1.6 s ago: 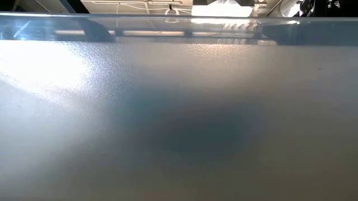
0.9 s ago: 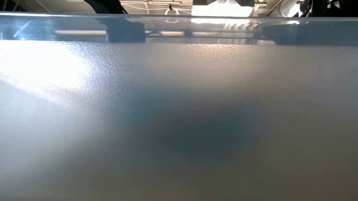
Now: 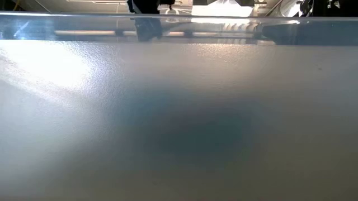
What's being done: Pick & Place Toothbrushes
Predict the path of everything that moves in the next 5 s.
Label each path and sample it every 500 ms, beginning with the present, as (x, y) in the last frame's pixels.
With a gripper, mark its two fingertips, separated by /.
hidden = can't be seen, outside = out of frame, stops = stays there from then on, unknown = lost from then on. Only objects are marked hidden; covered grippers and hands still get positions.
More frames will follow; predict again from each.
left gripper: (140, 41)/(145, 41) (117, 13)/(123, 15) outside outside outside outside outside outside outside outside outside

